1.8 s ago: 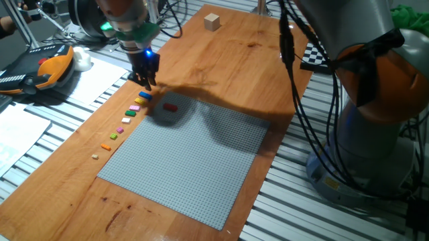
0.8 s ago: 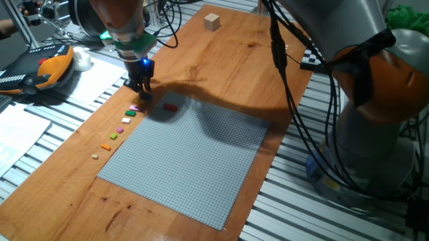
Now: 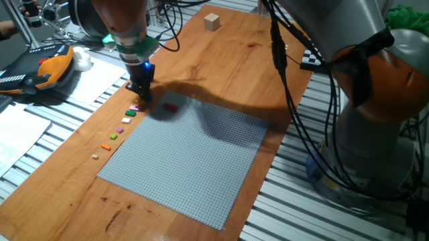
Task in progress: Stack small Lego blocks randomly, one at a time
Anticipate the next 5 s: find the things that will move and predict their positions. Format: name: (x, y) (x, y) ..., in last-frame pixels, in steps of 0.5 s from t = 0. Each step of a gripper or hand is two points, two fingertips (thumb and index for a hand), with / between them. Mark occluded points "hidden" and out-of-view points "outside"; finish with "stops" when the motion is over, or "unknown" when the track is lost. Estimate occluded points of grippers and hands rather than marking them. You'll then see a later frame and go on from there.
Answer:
blue Lego brick: (146, 96) (147, 96) (154, 95) (160, 96) (164, 100) (168, 104) (171, 106) stops
human hand: (24, 17)/(27, 11) (24, 15)/(27, 9) (24, 13)/(28, 7) (20, 9)/(24, 4) stops
gripper: (143, 97)/(147, 92) (145, 96)/(147, 93) (152, 95)/(155, 92) (159, 97)/(161, 94) (159, 98)/(161, 94) (165, 101)/(167, 97) (169, 106)/(171, 103) stops

